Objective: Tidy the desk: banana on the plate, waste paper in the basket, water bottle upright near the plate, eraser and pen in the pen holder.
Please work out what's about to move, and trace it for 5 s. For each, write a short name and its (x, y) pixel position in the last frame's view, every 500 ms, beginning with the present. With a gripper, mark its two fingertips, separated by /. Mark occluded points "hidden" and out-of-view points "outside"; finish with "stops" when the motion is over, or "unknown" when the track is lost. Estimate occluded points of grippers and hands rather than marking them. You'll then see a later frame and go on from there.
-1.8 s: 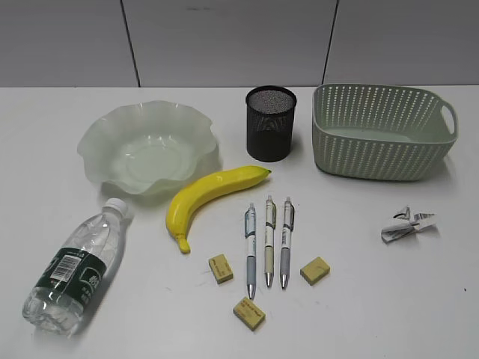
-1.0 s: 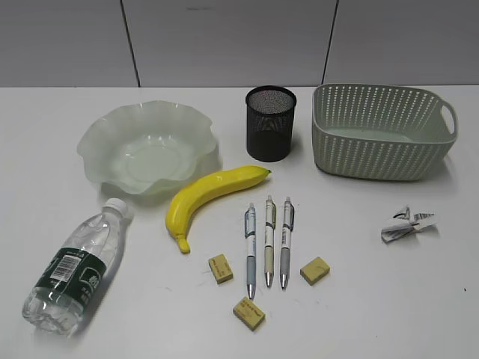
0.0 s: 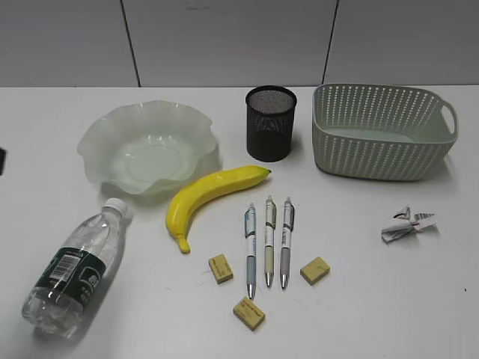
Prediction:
yellow banana: (207, 194) (207, 194) (207, 193) (206, 191) (211, 187) (217, 184) (228, 193) (234, 128) (193, 107) (160, 121) (162, 148)
robot's left gripper: outside/(18, 181) (176, 234)/(209, 252) (202, 243)/(237, 258) (191, 215)/(226, 230) (187, 226)/(220, 241) (195, 230)/(226, 244) (203, 240)/(223, 248) (203, 173)/(224, 179) (132, 131)/(154, 135) (128, 148)/(161, 154) (3, 100)/(40, 109)

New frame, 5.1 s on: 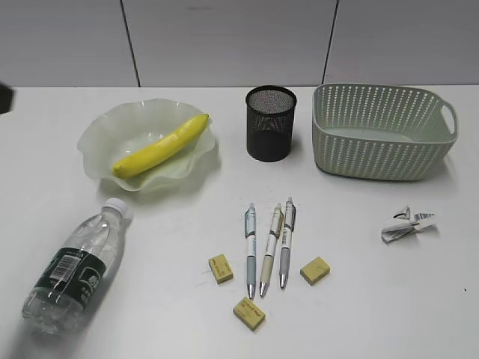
crumpled waste paper: (406, 225) (406, 225) (406, 225) (406, 225) (406, 225) (417, 216) (429, 195) (418, 172) (397, 147) hidden hidden
robot's left gripper: outside outside outside outside outside outside outside outside outside outside (52, 210)/(97, 226)
robot's right gripper: outside outside (223, 24)/outside (434, 227)/(476, 233) (387, 258)/(422, 277) (397, 265)/(419, 279) (405, 253)/(406, 254) (377, 104)/(382, 104) (395, 113)/(434, 107) outside outside

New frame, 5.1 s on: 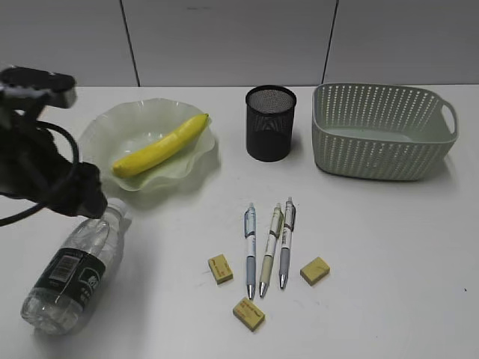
clear water bottle with green label: (76, 268) (76, 268) (78, 243) (102, 202) (103, 203) (106, 197) stops
robot's left gripper: (70, 215)/(114, 231) (110, 232)/(144, 245) (106, 200)/(128, 206) (95, 181)/(116, 186) (97, 174)/(121, 180) (67, 141)/(110, 152) outside stops
robot's right gripper: outside outside outside outside outside outside outside outside (334, 234)/(361, 231) (258, 250)/(283, 249) (252, 261)/(275, 260)

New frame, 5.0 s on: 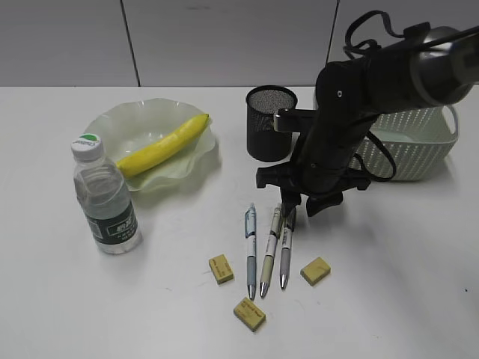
white pen with grey grip: (287, 242) (290, 242) (292, 196) (272, 23) (273, 82) (275, 112) stops
white pen with blue grip: (251, 250) (251, 250) (251, 250) (251, 250) (251, 250) (251, 250) (251, 250) (251, 250) (251, 243) (253, 231) (254, 220)
tan eraser: (315, 271) (321, 270) (347, 269) stops
robot's left gripper: outside outside outside outside outside outside outside (143, 113)/(168, 130) (247, 202)/(277, 213) (248, 232)/(270, 241) (268, 215)/(276, 218)
robot's right gripper: (252, 261)/(275, 260) (256, 267)/(270, 266) (241, 202)/(252, 202) (204, 31)/(214, 28) (212, 94)/(236, 87) (379, 121)/(413, 110) outside stops

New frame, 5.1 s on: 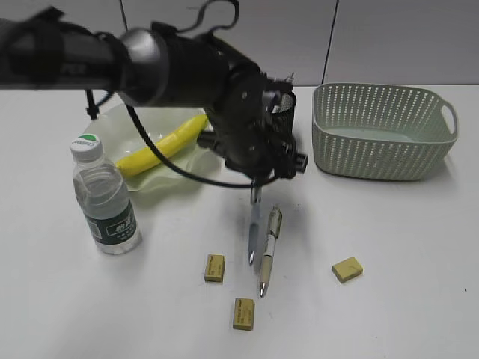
white pen with blue grip: (254, 217) (301, 35) (266, 64) (266, 109) stops
white pen with beige grip: (270, 249) (270, 249) (270, 249) (270, 249) (270, 249) (270, 249) (270, 249) (270, 249) (271, 249) (275, 250) (278, 241)
robot's left gripper: (288, 169)/(295, 171) outside (294, 37)/(301, 39) (247, 41)/(273, 50) (82, 98)/(105, 108) outside stops
robot's right gripper: outside outside outside outside outside outside outside (265, 206)/(284, 200) (233, 258)/(265, 253) (231, 268)/(259, 266) (234, 268)/(244, 268)

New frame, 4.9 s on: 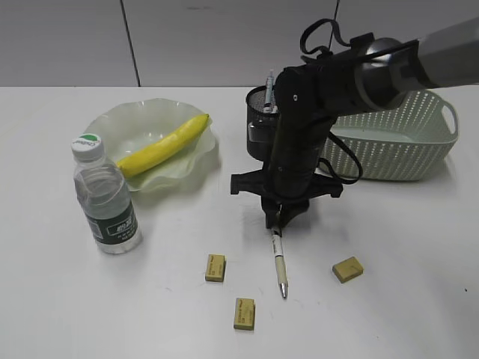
white pen with beige grip: (278, 251) (273, 187) (267, 123) (257, 110) (257, 116) (257, 116) (257, 116) (257, 116) (257, 116) (257, 116) hidden
robot's left gripper: outside outside outside outside outside outside (128, 154)/(149, 168) (232, 252)/(264, 282) (221, 276)/(246, 297) (230, 281)/(241, 290) (271, 200)/(277, 203)
robot's right gripper: (236, 273)/(246, 273) (195, 84)/(206, 83) (203, 68)/(212, 65) (209, 86)/(234, 77) (378, 116)/(411, 104) outside stops

